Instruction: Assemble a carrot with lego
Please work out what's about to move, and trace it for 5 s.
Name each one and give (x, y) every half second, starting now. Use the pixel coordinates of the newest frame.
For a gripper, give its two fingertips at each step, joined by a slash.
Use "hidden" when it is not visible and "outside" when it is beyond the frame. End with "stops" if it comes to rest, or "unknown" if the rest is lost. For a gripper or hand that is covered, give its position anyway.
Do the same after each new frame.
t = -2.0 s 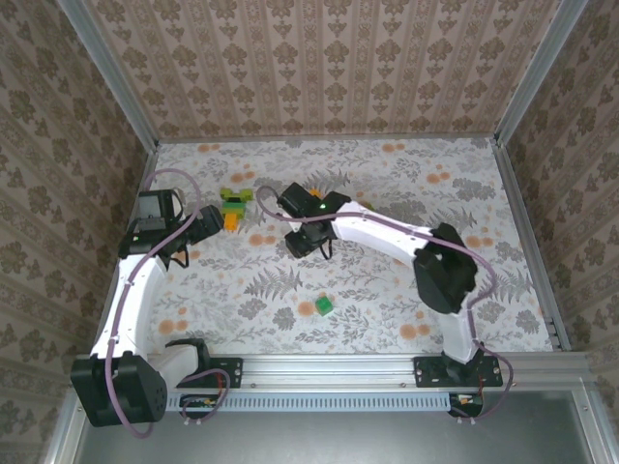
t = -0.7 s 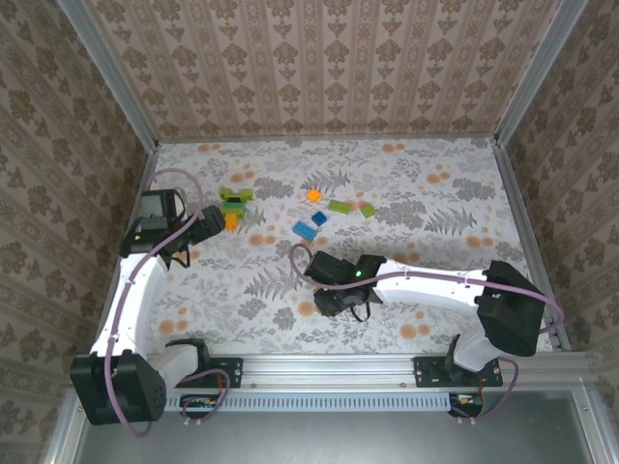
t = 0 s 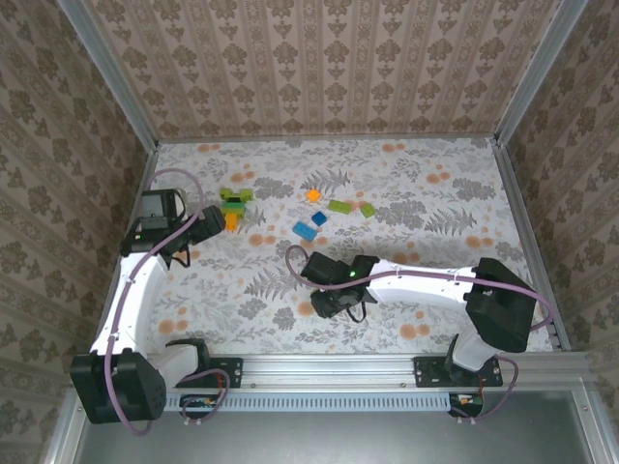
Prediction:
robot's left gripper: (185, 235)/(216, 220) (190, 234)/(222, 221) (201, 231)/(235, 223) stops
robot's right gripper: (321, 306)/(329, 301) (319, 307)/(327, 301) (320, 308)/(328, 302) (321, 310)/(329, 304) (321, 310)/(328, 304) (321, 313)/(327, 306) (320, 320)/(327, 313) (321, 324)/(327, 317) (321, 325)/(327, 318) (323, 332)/(330, 325) (321, 327)/(328, 320)

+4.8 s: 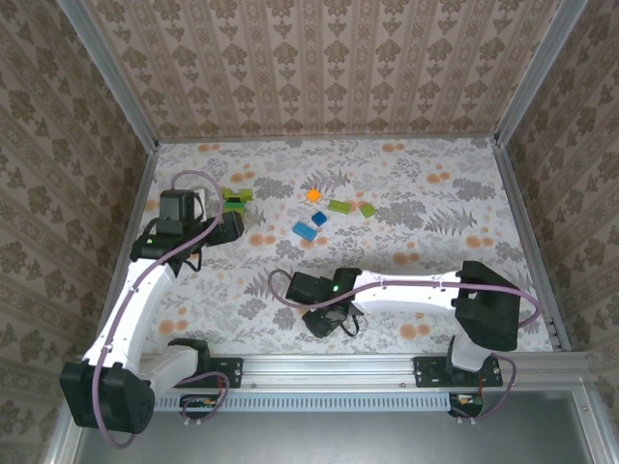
green square brick: hidden (320, 313) (325, 295) (329, 283) (331, 281) (331, 281) (331, 281) (331, 281) (331, 281) (331, 281) hidden
robot's right gripper: (320, 329)/(327, 322) (321, 313)/(328, 307) (325, 284)/(332, 280) (328, 278)/(336, 273) (329, 275)/(337, 270) (334, 281)/(341, 276) stops

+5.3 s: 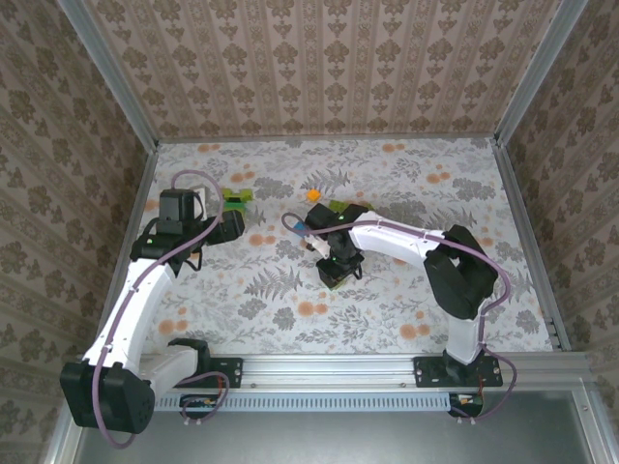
green square brick: hidden hidden (329, 292) (328, 303) (326, 312) (326, 312) (326, 312) (327, 312) (329, 311) (332, 310) hidden
long lime green brick: (335, 278) (334, 280) (330, 288) (326, 295) (324, 303) (324, 303) (324, 303) (325, 303) (326, 301) (328, 300) (321, 293)
robot's right gripper: (332, 285)/(339, 280) (331, 285)/(337, 280) (327, 293)/(334, 287) (321, 297)/(336, 282) (321, 287)/(339, 270) (317, 292)/(337, 278) (312, 295)/(331, 281) (318, 300)/(336, 285) (317, 304)/(334, 291) (321, 307)/(333, 298) (317, 299)/(326, 292)

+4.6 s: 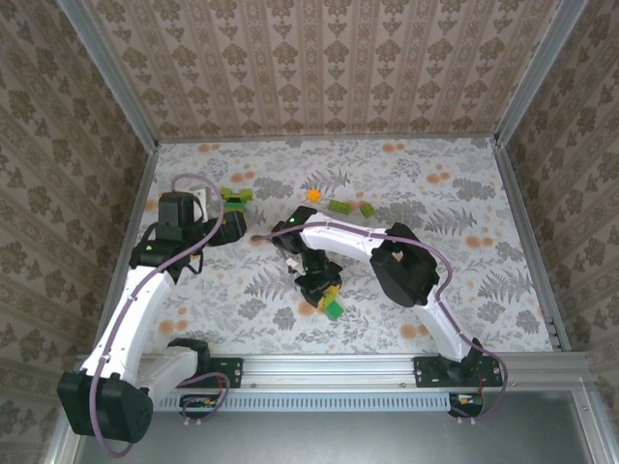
green square brick: (333, 310) hidden hidden hidden hidden hidden hidden (315, 285) stops
long lime green brick: (328, 300) (320, 292) (311, 284) (305, 278) (309, 279) (313, 281) stops
robot's left gripper: (205, 227)/(238, 220) (205, 227)/(238, 220) (205, 227)/(238, 221) (205, 227)/(238, 221) (205, 227)/(239, 221) (209, 230)/(242, 224) (214, 241)/(248, 238) (240, 278)/(271, 289) (246, 283)/(277, 297) stops
robot's right gripper: (322, 306)/(332, 298) (314, 292)/(323, 286) (308, 274)/(317, 268) (306, 278)/(314, 270) (312, 283)/(319, 276) (309, 287)/(323, 276) (311, 274)/(331, 259) (301, 223)/(320, 209) (298, 232)/(312, 217) (301, 238)/(314, 224) (298, 238)/(309, 226)

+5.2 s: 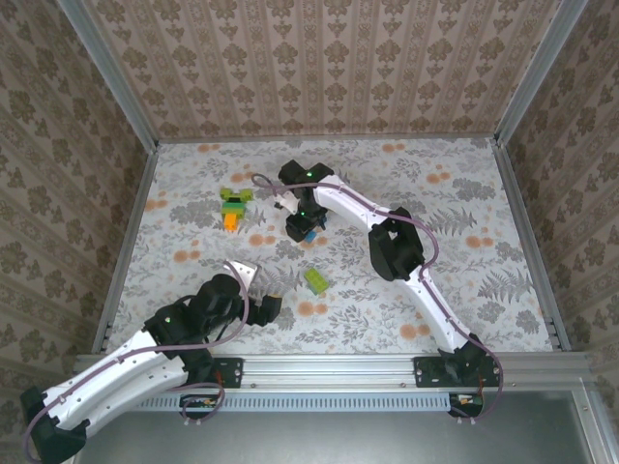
long light blue brick: (305, 231) (305, 232) (310, 228) (325, 256) (317, 266) (317, 274) (317, 278) (317, 279) (316, 279) (316, 283) (317, 286)
robot's right gripper: (298, 237)/(308, 228) (301, 238)/(307, 231) (306, 231)/(313, 226) (320, 256)/(328, 251) (313, 267)/(321, 262) (313, 280)/(322, 275) (312, 281)/(320, 276) (312, 283)/(320, 277) stops

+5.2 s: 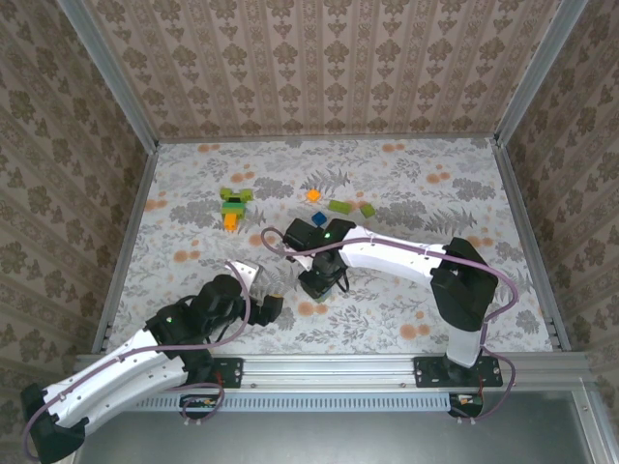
robot's right gripper: (314, 290)/(322, 283) (315, 293)/(322, 285) (311, 298)/(326, 283) (313, 274)/(331, 258) (315, 219)/(335, 207) (335, 192)/(354, 183) (360, 213)/(379, 206) (363, 216)/(380, 211) (367, 215)/(377, 212) (368, 224)/(376, 221) (331, 259)/(339, 253)

